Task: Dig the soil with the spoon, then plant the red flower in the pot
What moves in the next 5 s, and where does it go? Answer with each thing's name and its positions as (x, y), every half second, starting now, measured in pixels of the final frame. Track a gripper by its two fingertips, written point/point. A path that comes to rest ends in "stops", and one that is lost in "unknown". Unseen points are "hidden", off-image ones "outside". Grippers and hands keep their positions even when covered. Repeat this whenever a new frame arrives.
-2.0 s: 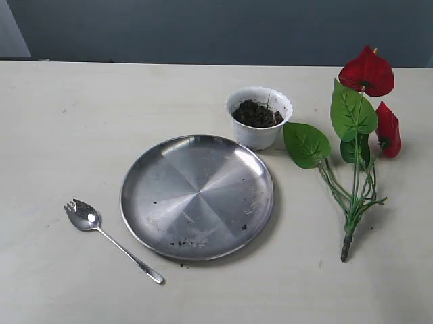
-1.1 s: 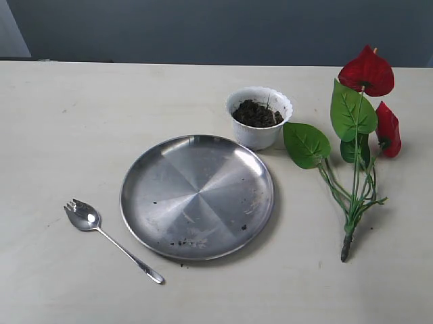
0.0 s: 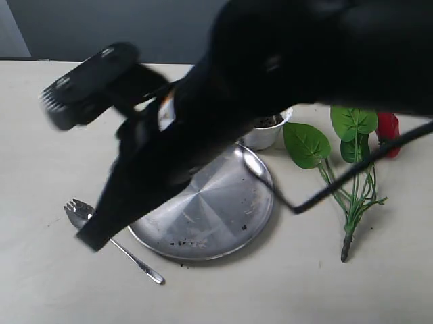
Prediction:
metal spork spoon: (111, 240) (111, 240) (111, 240) (111, 240) (110, 240) (109, 242) (108, 243) (98, 244) (154, 180) (260, 112) (306, 101)
robot's right gripper: (125, 196)/(125, 196) (68, 239)/(68, 239) (80, 244)/(80, 244) (80, 261)/(95, 238) (76, 256)/(96, 226) (79, 248)/(99, 219) (86, 248)/(99, 229) (78, 258)/(80, 256) (125, 181)/(125, 179) (246, 104)/(247, 102) (287, 102)/(287, 100)

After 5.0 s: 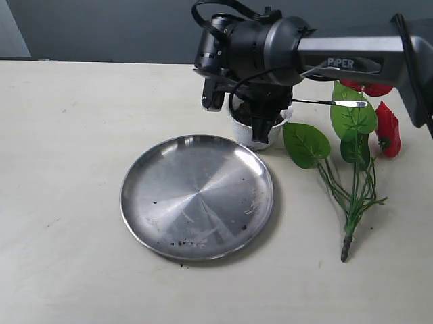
metal spork spoon: (306, 101) (298, 101) (300, 114) (285, 121) (271, 127) (251, 147) (222, 188) (216, 196) stops
red flower with green leaves: (352, 143) (352, 143) (352, 143) (352, 143) (352, 143) (352, 143) (352, 143) (352, 143) (352, 143) (352, 143) (345, 132)
robot's right gripper: (287, 102)/(287, 100) (275, 104)/(275, 102) (279, 115)/(279, 113) (275, 114)/(275, 112) (280, 117)/(281, 116) (198, 144)/(200, 143) (199, 182)/(200, 180) (238, 137)/(248, 132) (336, 137)/(366, 135) (336, 154)/(366, 154) (351, 164)/(353, 164)

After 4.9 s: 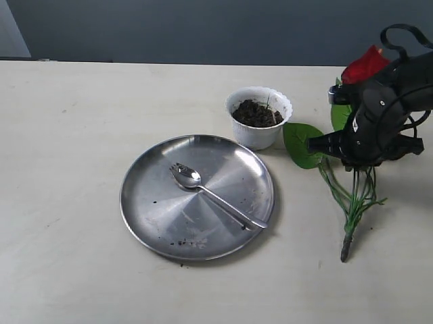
red flower with green leaves: (353, 144) (313, 83) (273, 22) (249, 28) (235, 37) (225, 45) (235, 39) (234, 40) (235, 40) (218, 52) (228, 50)
robot's right gripper: (346, 165)/(354, 165) (361, 114)/(362, 114) (296, 5)/(297, 5) (255, 30)/(256, 29) (245, 70)/(245, 69) (245, 80)/(245, 80) (249, 80)/(250, 80) (248, 85)/(248, 84) (250, 88)/(251, 88) (236, 99)/(248, 93) (238, 100)/(250, 94)

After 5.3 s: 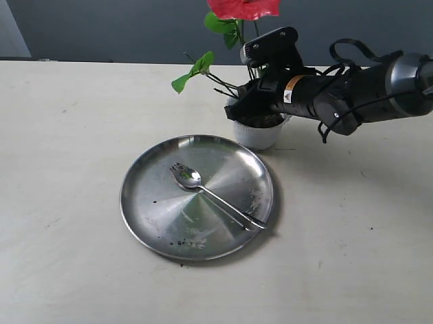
red flower with green leaves: (233, 49) (255, 45) (268, 43) (276, 43) (286, 46) (291, 47) (295, 48) (303, 51) (310, 54) (314, 53) (317, 58)
robot's right gripper: (243, 100)/(256, 94) (243, 106)/(265, 95) (246, 111)/(270, 99) (251, 110)/(276, 99) (256, 113)/(281, 101) (257, 109)/(281, 96) (260, 105)/(285, 91) (265, 109)/(289, 97) (266, 111)/(297, 95) (279, 118)/(313, 104) (296, 136)/(333, 123)

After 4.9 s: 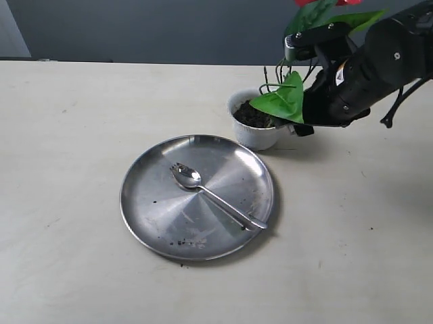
red flower with green leaves: (315, 56) (325, 65) stops
robot's right gripper: (289, 129)/(325, 116) (348, 191)/(352, 191) (369, 304)/(369, 304) outside outside outside outside outside stops

